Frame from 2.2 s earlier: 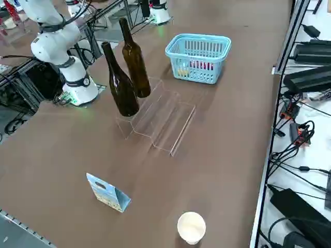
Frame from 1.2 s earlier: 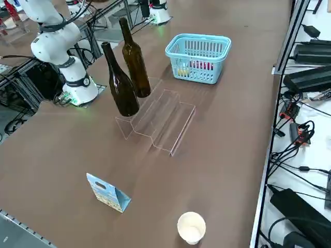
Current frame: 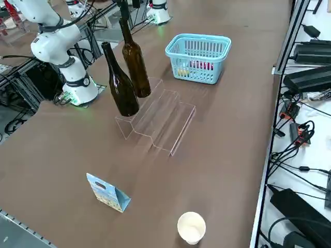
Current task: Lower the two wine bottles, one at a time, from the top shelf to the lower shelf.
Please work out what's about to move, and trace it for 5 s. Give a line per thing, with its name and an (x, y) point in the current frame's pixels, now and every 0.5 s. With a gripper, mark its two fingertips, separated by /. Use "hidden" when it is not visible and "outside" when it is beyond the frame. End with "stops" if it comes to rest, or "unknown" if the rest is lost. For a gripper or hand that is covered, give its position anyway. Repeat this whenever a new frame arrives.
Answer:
gripper: (126, 19)/(137, 8) (125, 25)/(136, 14) (121, 30)/(132, 19) (121, 33)/(131, 22) (119, 36)/(129, 26) (120, 36)/(129, 28) (121, 36)/(130, 28) (121, 36)/(130, 29) (122, 36)/(129, 29) stops

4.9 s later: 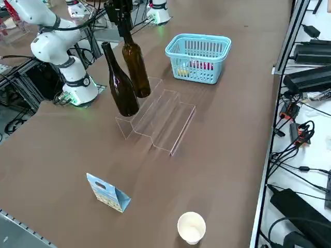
slim brown wine bottle: (136, 64) (137, 63) (146, 63) (161, 64) (173, 69) (183, 74) (189, 79) (185, 82) (182, 84) (181, 85) (180, 86)
gripper: (124, 36)/(129, 31) (124, 36)/(129, 31) (132, 31)/(136, 27) (153, 34)/(157, 29) (171, 41)/(173, 35) (181, 48)/(183, 42) (186, 53)/(188, 48) (183, 59)/(185, 54) (179, 61)/(182, 56) (177, 63)/(180, 57) (177, 65)/(179, 60)

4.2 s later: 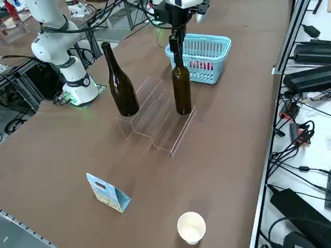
gripper: (178, 62)/(180, 56) (177, 64)/(179, 59) (176, 65)/(179, 60) (174, 63)/(180, 51) (168, 48)/(175, 36) (147, 30)/(157, 19) (118, 32)/(132, 19) (102, 42)/(116, 28) (99, 55)/(112, 41) (102, 58)/(115, 44) (102, 60)/(114, 46)

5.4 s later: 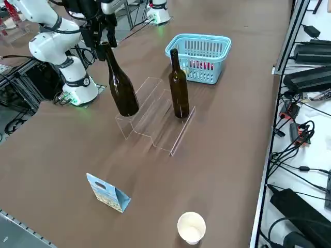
wide dark wine bottle: (122, 86) (122, 86) (122, 86) (122, 86) (122, 86) (122, 86) (122, 87) (122, 87) (134, 91) (147, 95) (156, 98)
gripper: (103, 60)/(114, 48) (105, 59)/(115, 49) (106, 59)/(114, 51) (106, 59)/(114, 51) (106, 60)/(113, 52) (106, 60)/(112, 53) (106, 60)/(112, 54) (107, 60)/(113, 54) (119, 60)/(123, 54) (139, 66)/(142, 60) (149, 70)/(151, 64)

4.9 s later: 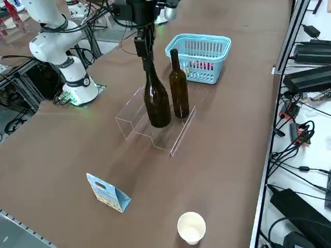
wide dark wine bottle: (156, 98) (158, 100) (161, 101) (164, 105) (167, 109) (168, 112) (167, 114) (167, 116) (166, 118) stops
gripper: (148, 69)/(150, 63) (151, 74)/(153, 67) (154, 77)/(154, 70) (159, 81)/(159, 75) (161, 88)/(161, 81) (162, 91)/(162, 84) (162, 95)/(162, 88) (162, 98)/(162, 90) (162, 99)/(162, 91) (162, 99)/(163, 83) (159, 93)/(160, 76)

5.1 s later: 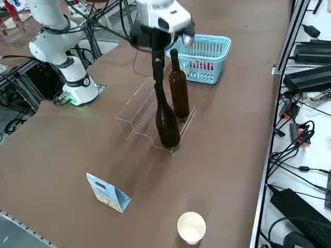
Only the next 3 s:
gripper: (159, 89)/(160, 72) (159, 62)/(159, 46) (154, 36)/(160, 20) (152, 21)/(163, 7) (151, 26)/(162, 11) (149, 24)/(158, 12) (151, 23)/(158, 11)

